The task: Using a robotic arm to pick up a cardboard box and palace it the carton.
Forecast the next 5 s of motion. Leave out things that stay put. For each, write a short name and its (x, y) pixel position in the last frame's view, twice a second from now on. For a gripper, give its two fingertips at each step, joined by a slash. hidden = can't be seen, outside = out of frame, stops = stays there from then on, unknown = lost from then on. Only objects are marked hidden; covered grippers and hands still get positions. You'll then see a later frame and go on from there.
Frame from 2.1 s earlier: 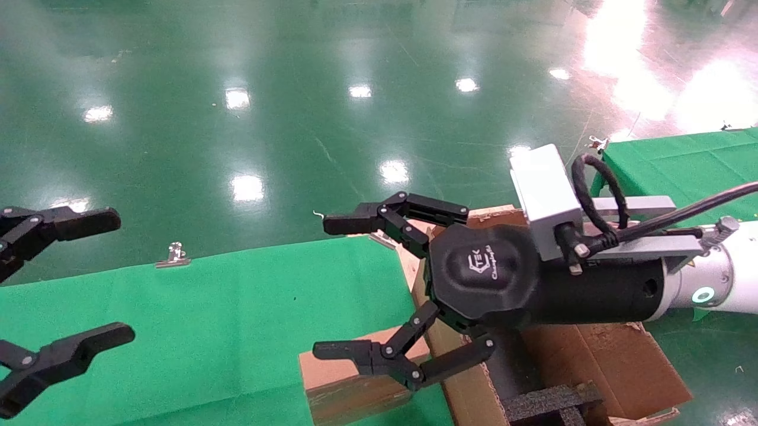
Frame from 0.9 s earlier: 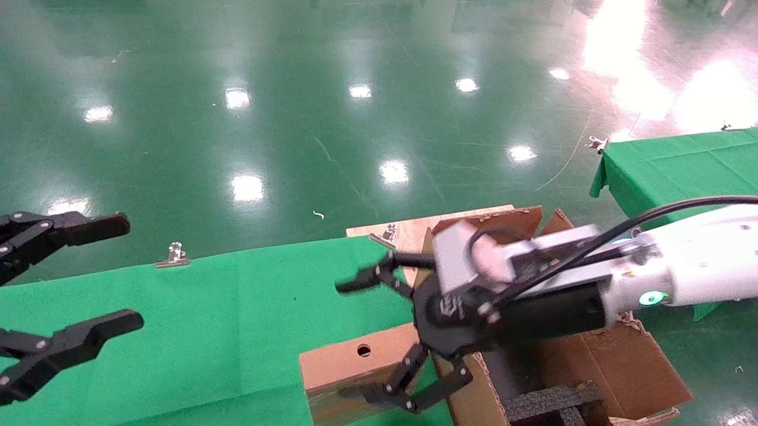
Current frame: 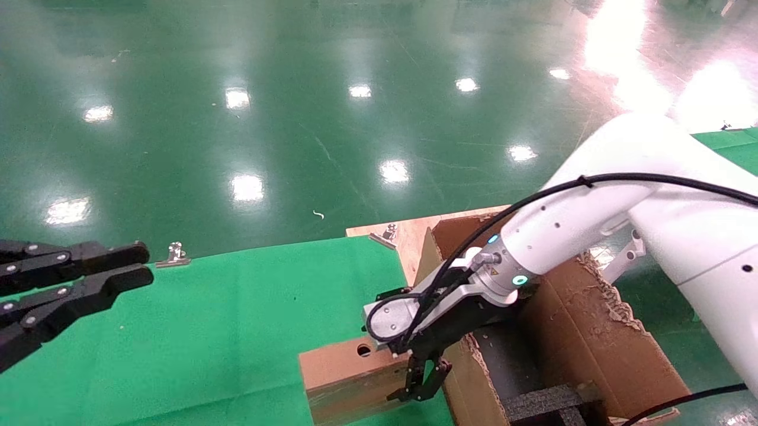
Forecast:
small brown cardboard box: (361, 376) (361, 376) (361, 376) (362, 355) (380, 261) (452, 184) (548, 249) (579, 286) (583, 285) (588, 296) (584, 306)
robot's left gripper: (50, 297)/(47, 273) (50, 298)/(47, 272) (43, 321)/(35, 256) (27, 345)/(17, 243) (21, 353)/(10, 240) stops
robot's right gripper: (388, 390)/(369, 335) (390, 388)/(370, 337) (383, 383)/(369, 345) (376, 357)/(370, 339) (396, 228)/(394, 214) (474, 182)/(474, 167) (571, 249)/(573, 235) (592, 281)/(594, 267) (594, 272)/(602, 264) (598, 281)/(608, 279) (590, 289)/(601, 286)

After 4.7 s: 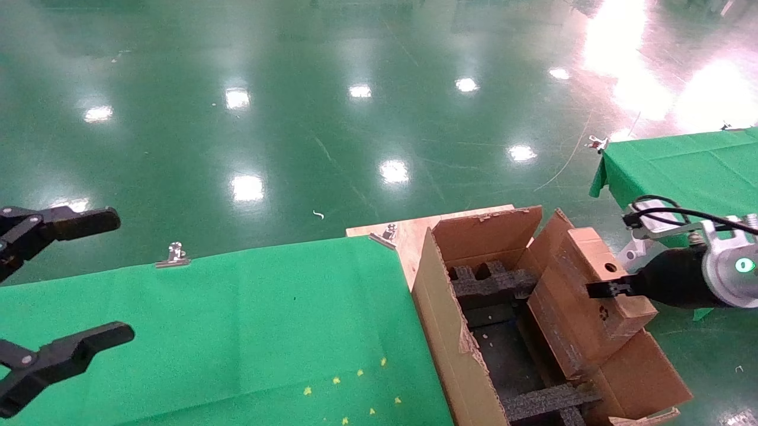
small brown cardboard box: (589, 303) (580, 308) (571, 316) (562, 325) (559, 333) (558, 334) (552, 338) (545, 342) stops
robot's right gripper: (595, 285)/(606, 282) (585, 292)/(596, 289) (571, 304)/(580, 301) (558, 321)/(567, 318) (555, 332)/(563, 330) (553, 331)/(562, 328) (549, 325)/(567, 320) (531, 274)/(562, 264) (455, 215)/(489, 195) (419, 211)/(452, 188) (394, 233)/(423, 203)

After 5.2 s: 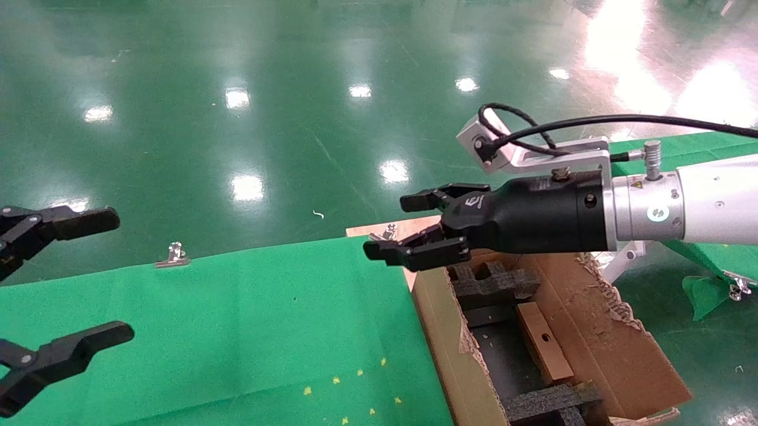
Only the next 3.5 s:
robot's right gripper: (380, 245)/(407, 209) (349, 276)/(370, 224) (329, 308)/(341, 233) (326, 336)/(331, 235) stops

